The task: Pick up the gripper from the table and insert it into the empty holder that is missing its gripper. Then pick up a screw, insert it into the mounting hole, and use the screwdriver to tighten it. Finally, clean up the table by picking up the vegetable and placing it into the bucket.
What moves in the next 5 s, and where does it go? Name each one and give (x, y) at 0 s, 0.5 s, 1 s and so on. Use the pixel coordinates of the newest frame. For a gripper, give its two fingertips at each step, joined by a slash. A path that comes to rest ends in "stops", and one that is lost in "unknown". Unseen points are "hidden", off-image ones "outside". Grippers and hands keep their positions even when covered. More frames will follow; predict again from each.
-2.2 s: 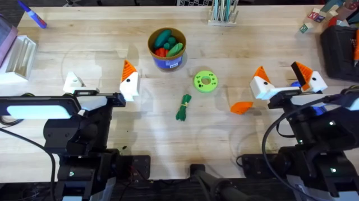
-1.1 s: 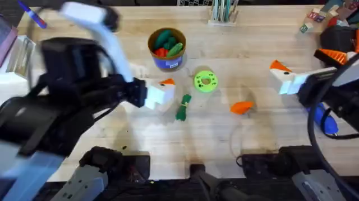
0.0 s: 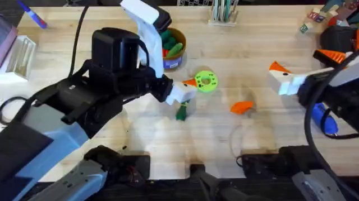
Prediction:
orange gripper finger: (242, 107) (242, 107) (242, 107) (242, 107) (242, 107) (242, 107) (242, 107) (242, 107) (242, 107) (238, 102) (200, 89)
left gripper: (173, 62)/(196, 79) (167, 60)/(195, 80) (146, 59)/(184, 90) (155, 66)/(188, 98) (157, 67)/(189, 100) (161, 70)/(190, 101) (164, 74)/(191, 101) stops
right gripper: (275, 61)/(315, 50) (275, 61)/(315, 50) (275, 61)/(315, 50) (275, 61)/(315, 50) (274, 61)/(315, 50) (267, 72)/(303, 59) (250, 98)/(277, 81) (241, 111)/(259, 91) (239, 114)/(250, 97) (239, 104)/(243, 98) (197, 92)/(199, 93)

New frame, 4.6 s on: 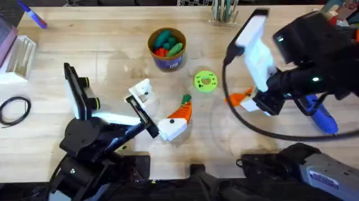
orange gripper finger: (236, 99) (190, 87) (170, 86) (163, 88) (161, 90) (158, 90) (155, 88) (155, 88) (155, 88) (157, 89) (165, 95)
left gripper: (164, 74)/(191, 101) (164, 74)/(191, 101) (164, 74)/(191, 101) (164, 74)/(191, 101) (163, 73)/(191, 101) (163, 73)/(190, 100) (163, 74)/(190, 99) (165, 76)/(190, 101) (168, 78)/(191, 103) (172, 80)/(192, 106) (182, 92)/(199, 122)
right gripper: (236, 101)/(240, 95) (187, 90)/(189, 92) (166, 89)/(168, 93) (160, 91)/(162, 94) (158, 92)/(160, 96) (154, 92)/(156, 95) (151, 90)/(153, 94) (151, 89)/(153, 93) (151, 89)/(154, 93) (152, 87)/(155, 94) (155, 79)/(163, 89)

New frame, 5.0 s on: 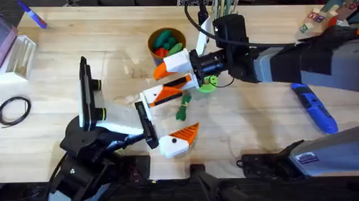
right gripper: (155, 79)/(163, 89) (180, 65)/(197, 70) (190, 90)/(206, 91) (194, 87)/(204, 89) (199, 84)/(203, 86) (198, 80)/(202, 82) (198, 77)/(201, 78) (190, 65)/(193, 67) (163, 85)/(167, 87) (155, 92)/(159, 93) (153, 93)/(157, 94)

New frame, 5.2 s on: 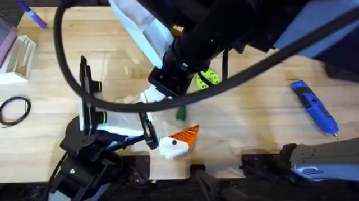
orange gripper finger: (165, 96) hidden hidden (167, 96) (167, 97) (168, 100) (173, 110) stops
small black screw: hidden hidden hidden hidden (155, 93) (155, 96) (160, 107) (162, 110) stops
left gripper: (183, 93)/(199, 124) (184, 94)/(199, 125) (184, 94)/(199, 125) (184, 94)/(199, 125) (184, 95)/(198, 124) (185, 97)/(197, 121) (190, 106)/(192, 111) stops
right gripper: (153, 94)/(156, 95) (153, 93)/(156, 94) (152, 96)/(165, 79) (168, 98)/(189, 68) (189, 112)/(209, 78) (200, 137)/(212, 98) (196, 132)/(208, 99) (215, 112)/(236, 85) (255, 96)/(285, 79) (289, 99)/(323, 93) (290, 101)/(319, 98)

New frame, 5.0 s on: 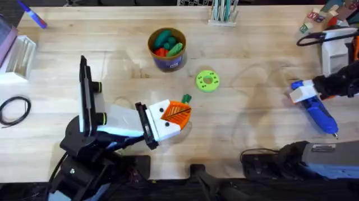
blue electric screwdriver: (315, 108) (315, 108) (316, 81) (293, 45) (225, 27) (169, 47) (160, 52) (157, 54) (157, 48) (157, 51) (163, 53)
right gripper: (290, 100)/(320, 98) (292, 101)/(311, 96) (300, 72)/(318, 69) (290, 33)/(303, 31) (223, 19)/(232, 10) (151, 47)/(163, 30) (143, 53)/(153, 38) (141, 54)/(151, 39) (140, 48)/(151, 32) (141, 51)/(151, 36) (146, 52)/(156, 37)

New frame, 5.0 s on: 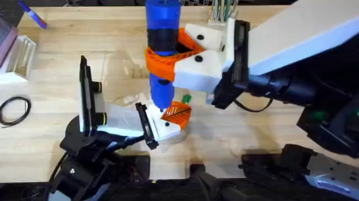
blue electric screwdriver: (163, 53) (160, 55) (160, 56) (159, 56) (156, 57) (154, 58) (139, 56) (142, 57) (151, 54) (154, 52) (151, 50)
right gripper: (146, 52)/(156, 37) (144, 55)/(154, 40) (144, 56)/(154, 40) (143, 56)/(153, 41) (140, 58)/(150, 41) (138, 61)/(148, 37) (131, 51)/(145, 16) (128, 56)/(144, 7) (125, 51)/(143, 2) (131, 27)/(148, 0) (131, 16)/(145, 0)

